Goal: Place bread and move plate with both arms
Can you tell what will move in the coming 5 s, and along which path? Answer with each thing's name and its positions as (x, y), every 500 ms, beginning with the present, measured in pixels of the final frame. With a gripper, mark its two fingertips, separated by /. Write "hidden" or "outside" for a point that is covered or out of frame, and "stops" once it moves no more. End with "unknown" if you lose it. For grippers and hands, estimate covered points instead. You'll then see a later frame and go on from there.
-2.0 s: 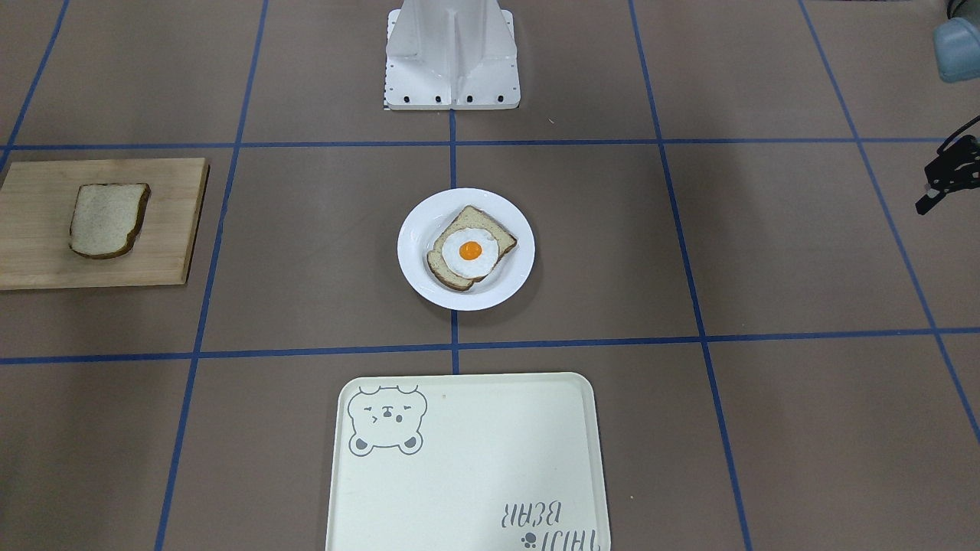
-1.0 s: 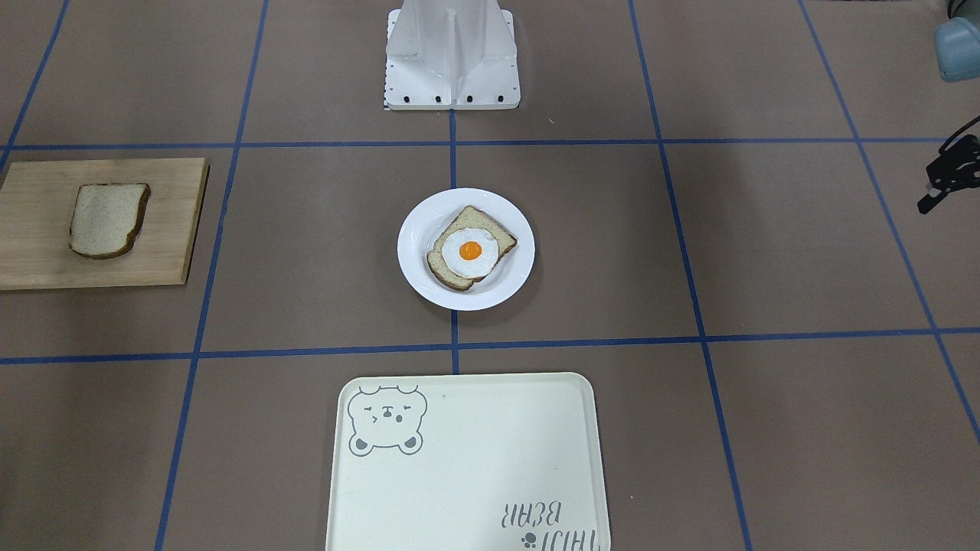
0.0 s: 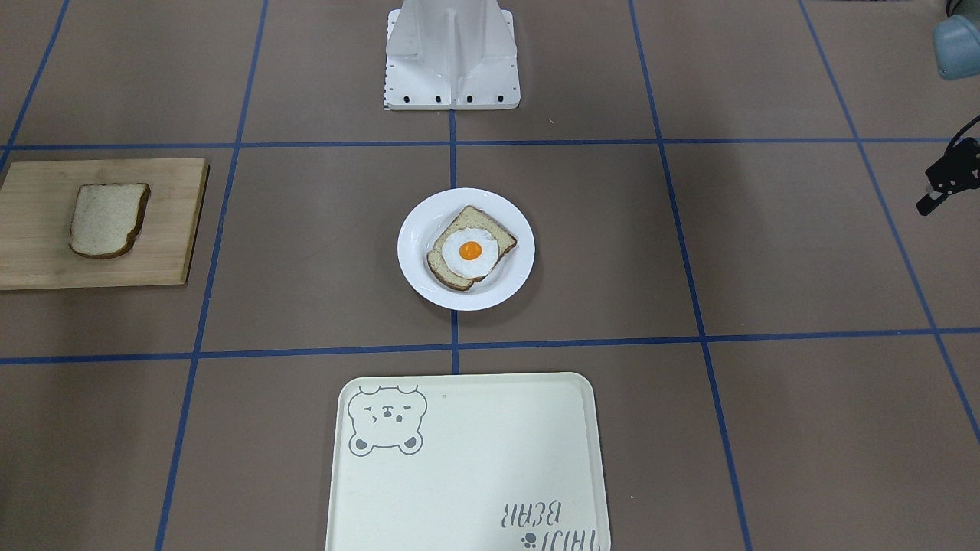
plain bread slice: (109, 219) (109, 219) (109, 219) (109, 219) (107, 219) (118, 219) (132, 220) (211, 222) (340, 225) (463, 228) (467, 234)
robot's right gripper: outside (16, 222)/outside (92, 220)/(36, 229) (115, 223)/(66, 228) (107, 224)/(74, 227) (96, 222)/(94, 222) (96, 218)/(95, 218) (137, 225)/(136, 226) (292, 235)/(291, 235) (433, 220)/(432, 220) (449, 214)/(448, 214)

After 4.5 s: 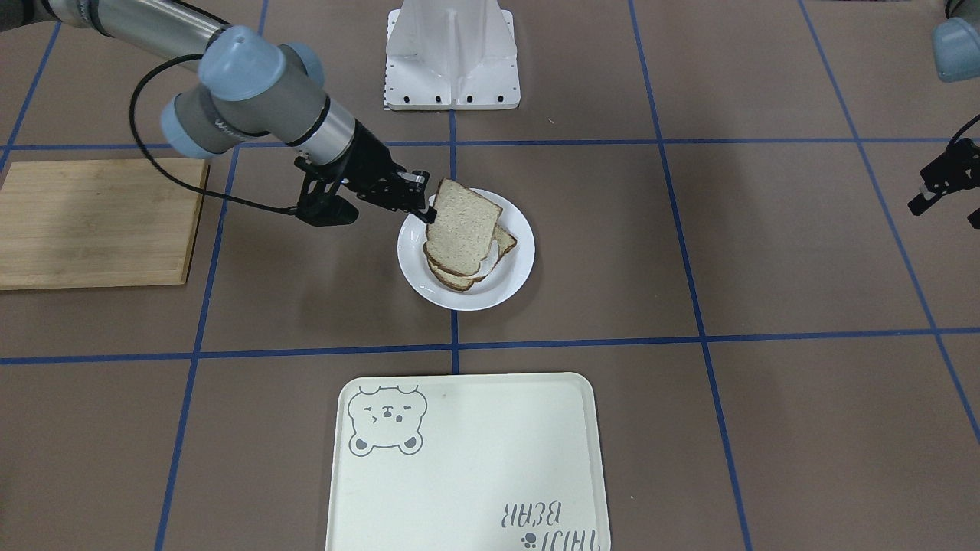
robot's left gripper: (970, 224)/(914, 211) (970, 223)/(914, 210) (970, 223)/(914, 209) (970, 223)/(914, 210) (890, 235)/(839, 222) (701, 236)/(654, 226) (587, 246)/(543, 240) (552, 258)/(526, 254) (551, 264)/(530, 259) (548, 265)/(530, 259) (538, 256)/(523, 252)
robot's right gripper: (430, 221)/(429, 221) (450, 214)/(449, 214) (447, 228)/(446, 228) (444, 232)/(442, 232) (431, 227)/(401, 222) (314, 257)/(272, 256) (171, 294)/(120, 298) (149, 294)/(96, 299) stops

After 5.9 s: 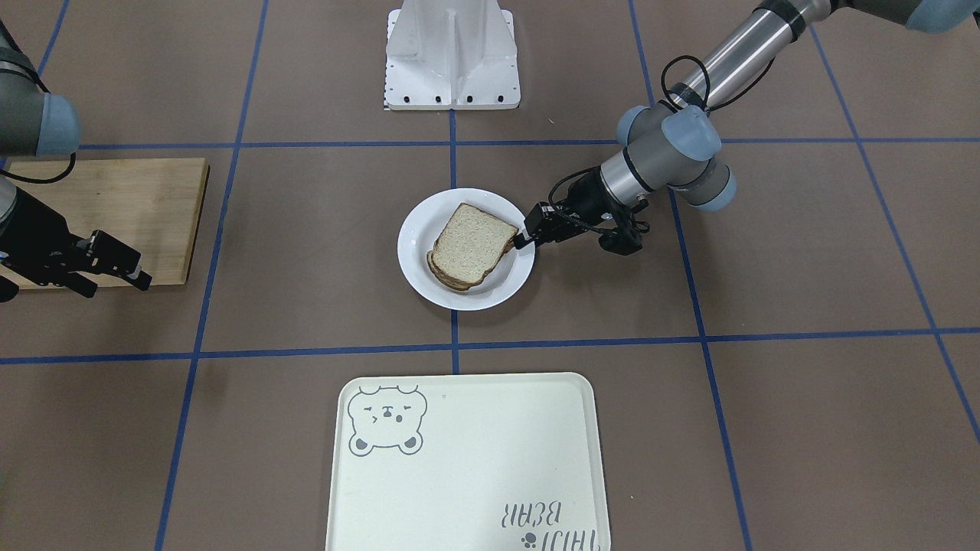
plain bread slice: (473, 243) (469, 245) (464, 253) (460, 273) (460, 334) (462, 383) (466, 422) (468, 461) (463, 466) stops
white round plate: (465, 249) (463, 249) (458, 256) (455, 275) (456, 338) (459, 388) (463, 428) (467, 467) stops
bread slice with fried egg: (470, 248) (467, 249) (462, 255) (458, 273) (459, 335) (461, 384) (463, 421) (465, 458) stops
robot's left gripper: (526, 246)/(517, 243) (521, 243)/(518, 242) (518, 239)/(516, 239) (512, 247)/(511, 246) (512, 286)/(511, 285) (513, 352)/(512, 353) (508, 388)/(507, 389) (503, 401)/(502, 402) (505, 374)/(497, 383) (540, 319)/(527, 329) (640, 284)/(613, 282)
robot's right gripper: (147, 286)/(95, 293) (146, 286)/(95, 293) (145, 286)/(93, 294) (137, 286)/(86, 293) (107, 290)/(57, 296) (75, 293)/(24, 296) (65, 294)/(15, 296) (63, 295)/(13, 297) (61, 297)/(11, 298) (62, 298)/(12, 300) (53, 300)/(1, 303)

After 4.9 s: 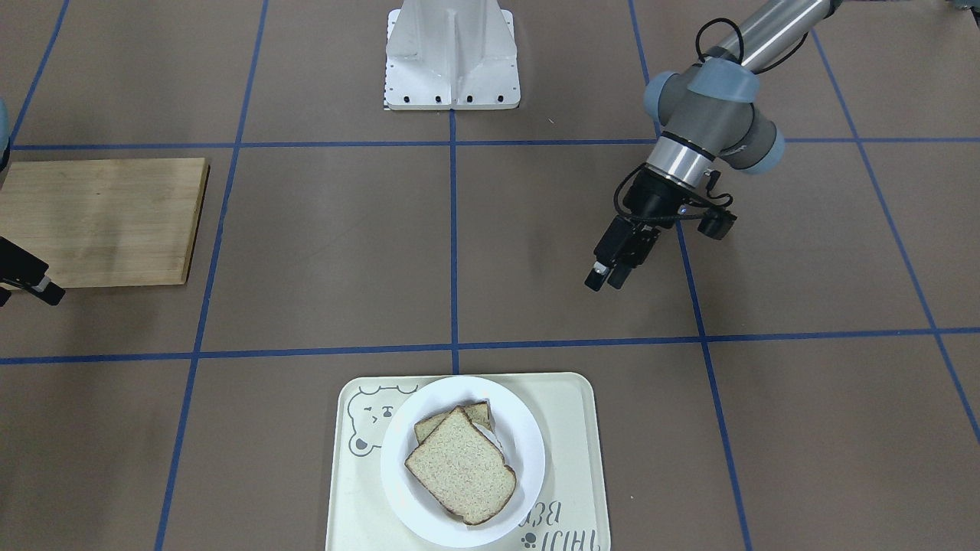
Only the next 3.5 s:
robot's left gripper: (612, 287)/(591, 288) (752, 298)/(705, 295) (928, 290)/(862, 279) outside/(934, 231) outside/(935, 210) stops
robot's right gripper: (57, 299)/(7, 301) (28, 303)/outside outside outside outside stops

